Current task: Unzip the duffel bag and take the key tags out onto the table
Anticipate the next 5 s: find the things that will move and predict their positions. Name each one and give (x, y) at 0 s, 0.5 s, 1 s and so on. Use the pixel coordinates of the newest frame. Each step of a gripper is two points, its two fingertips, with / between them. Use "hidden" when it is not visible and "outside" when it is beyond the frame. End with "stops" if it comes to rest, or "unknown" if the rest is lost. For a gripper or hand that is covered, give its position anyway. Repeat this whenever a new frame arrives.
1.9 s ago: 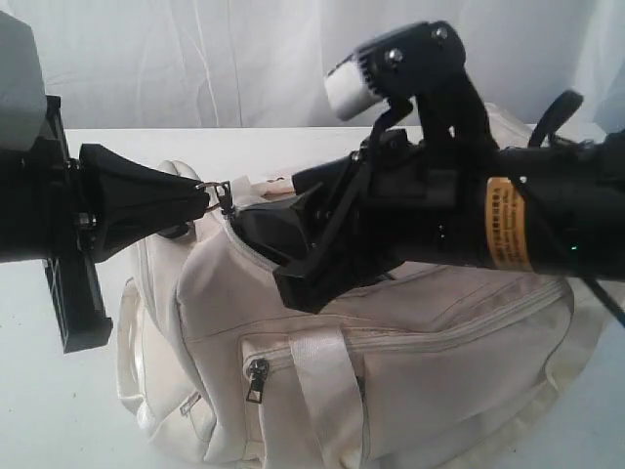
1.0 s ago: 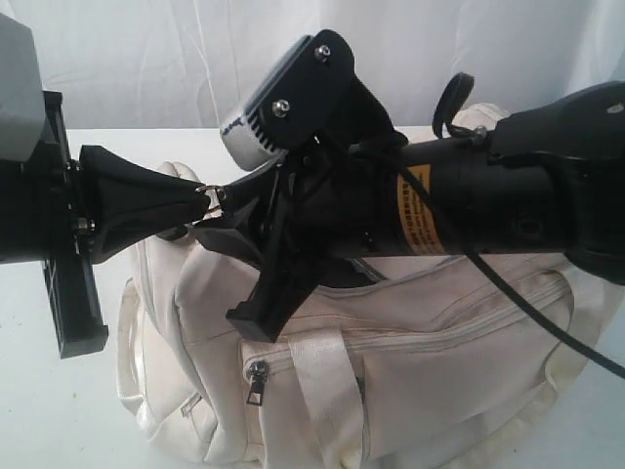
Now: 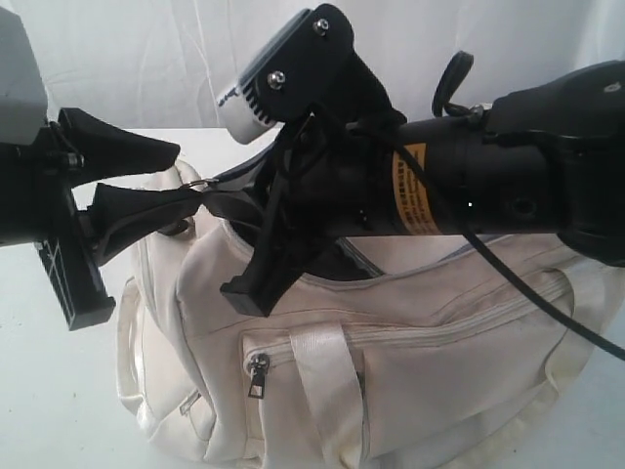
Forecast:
robot's left gripper: (175, 158)/(202, 205) (126, 121)/(176, 181) (140, 163)/(174, 209) (199, 171)/(229, 233) (218, 201)/(220, 204) (206, 197)/(213, 206) (197, 200)/(233, 240) (202, 217)/(238, 252) (244, 273)/(251, 284) (238, 276)/(244, 286) (237, 272)/(244, 281)
robot's right gripper: (201, 201)/(204, 197) (215, 183)/(218, 179) (219, 160)/(223, 157) (208, 174)/(211, 170) (215, 192)/(219, 189) (230, 203)/(234, 199) (244, 183)/(248, 180) (220, 190)/(224, 187) (202, 200)/(206, 198) (208, 183)/(211, 182) (200, 178)/(203, 177)

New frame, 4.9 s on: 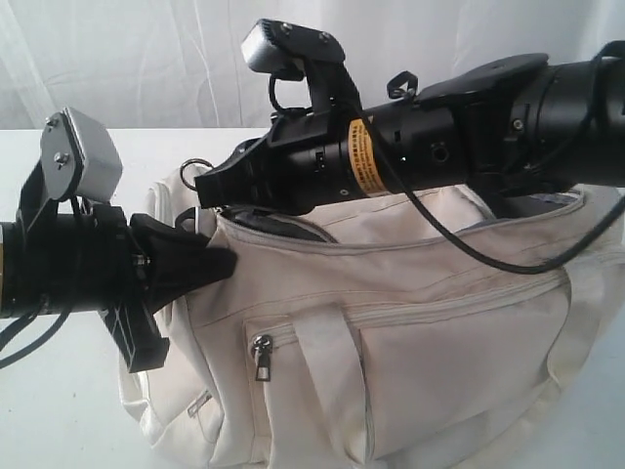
cream duffel bag: (365, 299) (365, 298) (377, 310) (382, 314) stops
robot's left gripper: (240, 274)/(247, 284) (239, 271)/(246, 281) (246, 281)/(252, 292) (262, 342)/(267, 394) (255, 324)/(266, 395) (246, 317)/(260, 384) (254, 317)/(268, 385) (266, 273)/(280, 341) (233, 223)/(251, 283) (232, 283)/(239, 354) (258, 302)/(262, 366)
robot's right gripper: (207, 178)/(210, 177) (209, 173)/(212, 173) (222, 167)/(229, 167) (230, 73)/(274, 65) (234, 194)/(265, 173) (266, 359)/(287, 327) (284, 368)/(307, 322) (277, 364)/(278, 362) (274, 384)/(275, 382) (268, 394)/(269, 392) (248, 385)/(249, 384)

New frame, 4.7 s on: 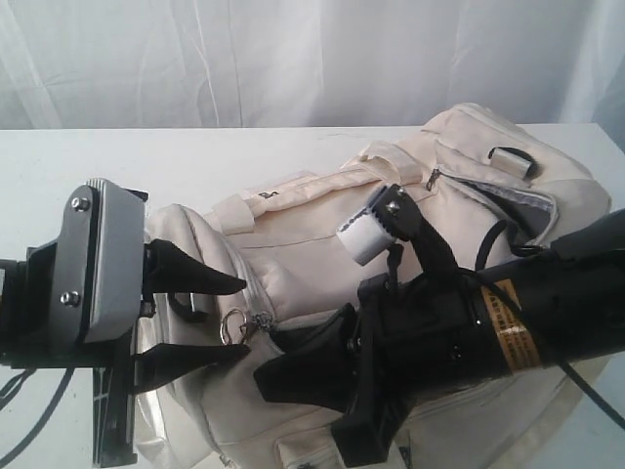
robot's left gripper: (246, 290)/(251, 365) (258, 307)/(261, 358) (258, 319)/(259, 343) (249, 311)/(251, 335) (233, 288)/(236, 310) (221, 275)/(225, 296) (220, 265)/(224, 287) (225, 268)/(228, 290) (230, 276)/(231, 299) (201, 252)/(203, 261) (170, 229)/(172, 235)
robot's right gripper: (254, 386)/(256, 384) (245, 383)/(246, 381) (245, 384)/(246, 382) (260, 395)/(261, 393) (254, 391)/(260, 383) (228, 285)/(283, 307) (240, 219)/(271, 259) (261, 243)/(286, 274) (255, 266)/(257, 270) (246, 253)/(248, 255) (294, 302)/(296, 302)

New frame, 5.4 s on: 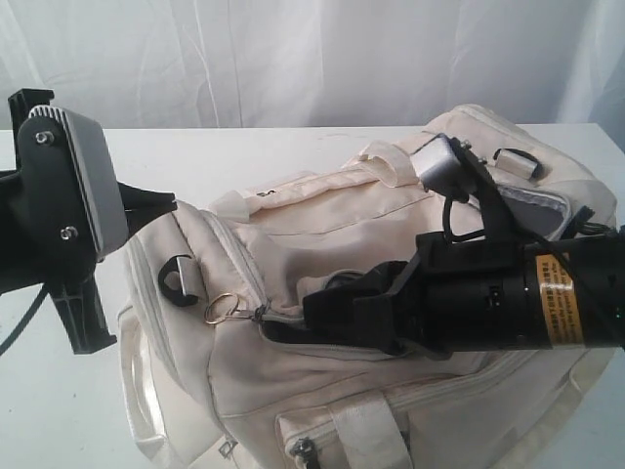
cream duffel bag: (376, 316) (376, 316) (376, 316) (376, 316) (377, 315) (374, 315) (371, 316) (372, 315) (373, 315) (371, 311) (363, 299)
robot's left gripper: (169, 200)/(171, 206) (167, 199)/(169, 204) (209, 230)/(217, 252) (239, 268)/(257, 332) (251, 298)/(257, 325) (238, 286)/(242, 299) (239, 274)/(243, 286) (212, 242)/(246, 285) (198, 256)/(235, 284) (178, 306)/(218, 328) (165, 270)/(207, 279)
robot's right gripper: (302, 312)/(304, 312) (301, 310)/(303, 309) (264, 270)/(307, 261) (269, 373)/(308, 319) (260, 383)/(277, 354) (245, 401)/(246, 398) (207, 362)/(246, 308) (242, 194)/(295, 130) (283, 332)/(310, 273) (275, 280)/(276, 278) (191, 158)/(192, 156)

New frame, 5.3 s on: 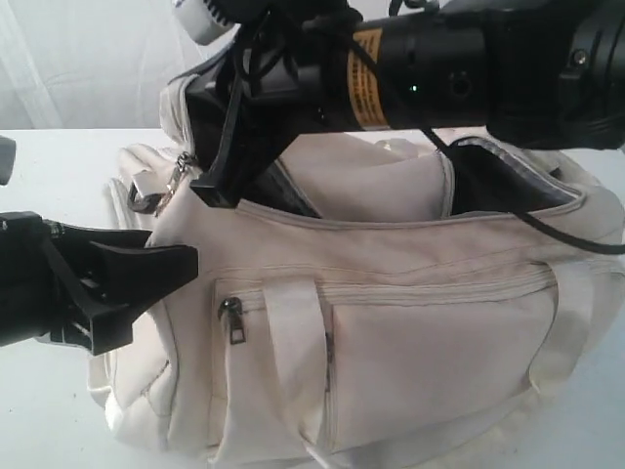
cream duffel bag: (353, 283) (342, 287) (339, 291) (338, 291) (338, 291) (341, 296) (344, 302) (346, 306) stops
robot's left gripper: (159, 252)/(203, 260) (150, 249)/(195, 257) (150, 251)/(196, 264) (150, 252)/(196, 265) (149, 251)/(194, 265) stops
robot's right gripper: (161, 87)/(162, 86) outside outside outside outside outside outside (180, 98)/(239, 85) (160, 8)/outside (221, 164)/(274, 126) (287, 301)/(316, 251)

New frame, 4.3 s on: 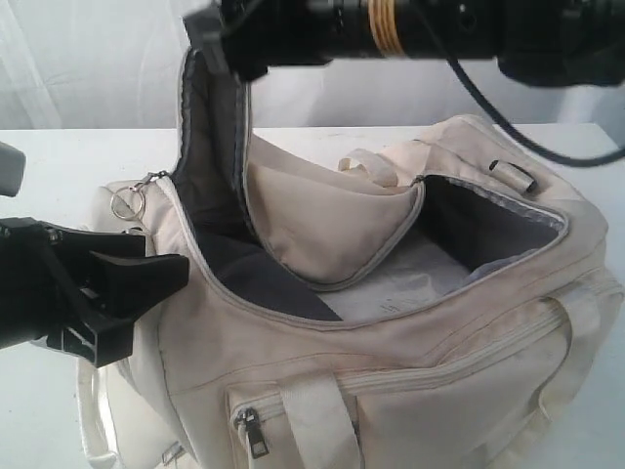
cream duffel bag: (346, 307) (346, 308) (346, 308) (346, 307) (346, 302) (346, 297) (346, 300) (346, 303) (340, 304) (331, 301) (321, 299)
robot's left gripper: (145, 251)/(191, 265) (145, 251)/(191, 265) (144, 250)/(191, 265) (144, 250)/(191, 265) (147, 251)/(194, 266) (155, 264)/(198, 286) (53, 200)/(106, 198) (70, 344)/(114, 330) (101, 357)/(135, 308) (137, 368)/(155, 336) (80, 354)/(90, 343)
robot's right gripper: (190, 35)/(255, 9) (260, 272)/(298, 225) (305, 308)/(327, 258) (328, 227)/(329, 224) (344, 90)/(347, 87) (409, 76)/(464, 57) (366, 58)/(439, 27) outside (386, 130)/(442, 102) (363, 200)/(412, 165) (361, 242)/(406, 204)

